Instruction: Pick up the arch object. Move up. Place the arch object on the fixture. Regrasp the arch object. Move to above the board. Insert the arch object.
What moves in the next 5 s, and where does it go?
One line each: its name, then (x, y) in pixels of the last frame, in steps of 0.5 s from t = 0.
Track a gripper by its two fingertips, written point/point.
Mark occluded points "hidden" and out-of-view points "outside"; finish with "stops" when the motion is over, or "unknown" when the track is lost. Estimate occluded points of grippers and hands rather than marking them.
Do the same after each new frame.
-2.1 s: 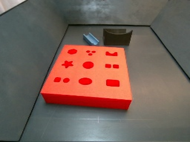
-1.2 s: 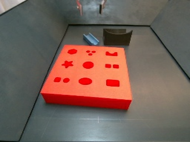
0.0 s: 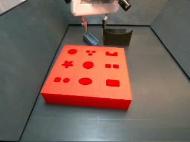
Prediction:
blue arch object: (91, 39) (91, 39) (91, 39) (91, 39) (91, 41) (91, 41) (91, 41) (91, 37) (91, 34) (91, 27) (91, 18)
gripper: (103, 30)/(87, 32) (103, 36)/(88, 38) (99, 39)/(83, 41) (93, 39)/(84, 40) (92, 40)/(85, 41) (92, 40)/(85, 41) (91, 41)/(84, 42) (91, 40)/(84, 41) (92, 34)/(84, 35) (92, 27)/(85, 28) (92, 18)/(84, 19)

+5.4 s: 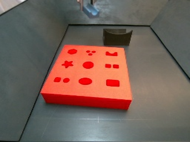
blue arch object: (91, 11) (95, 9) (100, 8) (108, 8) (115, 5) (121, 1) (120, 3) (119, 20) (118, 30) (118, 33) (118, 33)
gripper: (92, 9)/(84, 10) (98, 5)/(88, 6) (106, 7)/(96, 7) (113, 8)/(103, 8) (119, 6)/(110, 6) (124, 2)/(115, 3) (123, 7)/(114, 7) (121, 26)/(113, 26) (120, 36)/(113, 36) (125, 35)/(109, 34) (128, 23)/(111, 22)

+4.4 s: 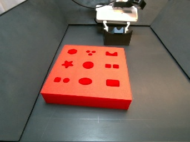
gripper: (125, 37)/(109, 36) (128, 26)/(110, 25) (130, 14)/(112, 13) (135, 1)/outside (135, 2)/outside (134, 1)/outside outside outside outside outside (128, 12)/(109, 12)

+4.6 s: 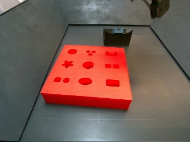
blue arch object: (118, 33) (118, 33) (118, 33) (118, 29) (118, 24) (121, 11) (120, 2) hidden hidden hidden hidden
gripper: (130, 1)/outside (127, 14)/(108, 14) (125, 26)/(108, 26) (122, 32)/(111, 32) (121, 24)/(114, 24) (124, 11)/(116, 11) outside outside outside outside outside

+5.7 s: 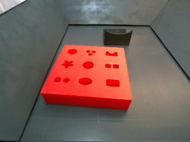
blue arch object: hidden hidden (107, 1) (113, 7) (117, 19) (120, 31) (121, 38) (119, 39) (117, 39) (115, 39) (114, 40)
gripper: outside outside outside outside (127, 23)/(115, 22) (128, 31)/(117, 31) (127, 38)/(116, 38) (127, 37)/(116, 37) (123, 37)/(112, 37) (122, 38)/(111, 37) (119, 38)/(108, 38)

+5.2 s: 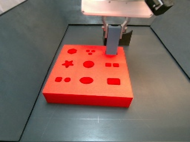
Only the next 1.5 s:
blue arch object: (113, 40) (106, 43) (109, 43) (111, 45)
red board with shaped holes: (89, 76) (84, 74) (89, 70) (91, 68)
gripper: (119, 38)/(108, 38) (112, 43)/(102, 43) (115, 42)/(105, 42) (116, 45)/(107, 44)

